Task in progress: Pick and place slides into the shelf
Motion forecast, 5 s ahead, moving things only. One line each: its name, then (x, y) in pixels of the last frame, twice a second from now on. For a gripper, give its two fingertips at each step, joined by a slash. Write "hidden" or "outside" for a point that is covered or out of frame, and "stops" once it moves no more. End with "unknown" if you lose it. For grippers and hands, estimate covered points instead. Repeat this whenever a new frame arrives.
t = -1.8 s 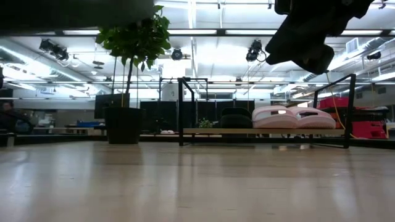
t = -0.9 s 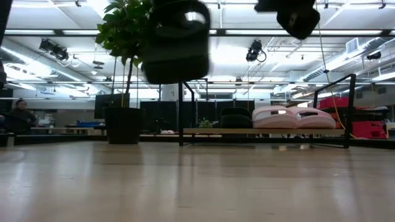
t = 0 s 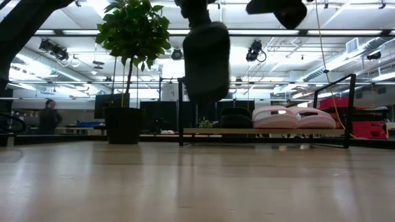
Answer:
black slide sandal: (207, 63) (206, 74) (205, 86) (206, 90) (208, 93) (208, 97) (207, 97) (203, 91) (201, 87) (201, 85) (201, 94)
robot's left gripper: (213, 34)/(212, 32) (217, 43)/(216, 42) (208, 52)/(208, 52) (211, 60)/(211, 60) (215, 65)/(215, 65) (213, 73)/(213, 74) (211, 72)/(211, 73) (207, 62)/(207, 61) (205, 54)/(205, 53) (204, 55)/(204, 54) (203, 65)/(203, 65)
robot's right gripper: (248, 8)/(248, 9) (233, 32)/(233, 32) (229, 39)/(229, 40) (229, 40)/(229, 40) (229, 40)/(229, 41) (229, 40)/(229, 41) (229, 41)/(230, 41) stops

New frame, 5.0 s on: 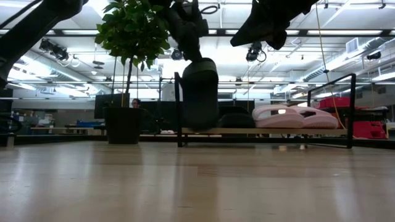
black slide sandal: (201, 94) (201, 97) (203, 100) (204, 102) (204, 102) (204, 111) (204, 117) stops
robot's left gripper: (203, 65)/(203, 65) (204, 70)/(204, 70) (208, 77)/(208, 77) (209, 77)/(210, 78) (210, 77)/(210, 78) (211, 75)/(213, 77) (211, 74)/(213, 77) (215, 73)/(217, 73) (218, 51)/(219, 50) (226, 34)/(226, 34) (225, 52)/(226, 52)
robot's right gripper: (231, 43)/(231, 43) (231, 43)/(231, 43) (232, 45)/(232, 46) (233, 47)/(233, 47) (233, 47)/(233, 47) (233, 47)/(233, 47) (233, 47)/(233, 47) (236, 51)/(236, 51) (239, 52)/(239, 52) (266, 29)/(266, 30) (292, 34)/(292, 34)

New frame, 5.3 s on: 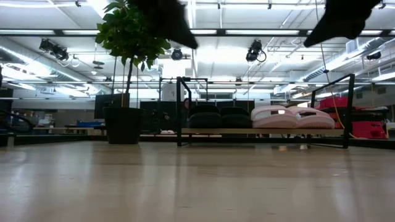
robot's left gripper: (198, 48)/(198, 48) (153, 56)/(153, 56) (133, 60)/(133, 59) (120, 62)/(120, 62) (111, 48)/(111, 47) (102, 45)/(102, 44) (103, 46)/(103, 46) (98, 49)/(98, 49) (97, 62)/(96, 59) stops
robot's right gripper: (303, 44)/(303, 44) (311, 56)/(311, 56) (312, 56)/(312, 56) (313, 57)/(313, 57) (313, 57)/(313, 57) (313, 57)/(313, 57) (313, 53)/(313, 53) (313, 51)/(313, 52) (312, 42)/(312, 42) (302, 63)/(302, 63) (304, 54)/(304, 54)

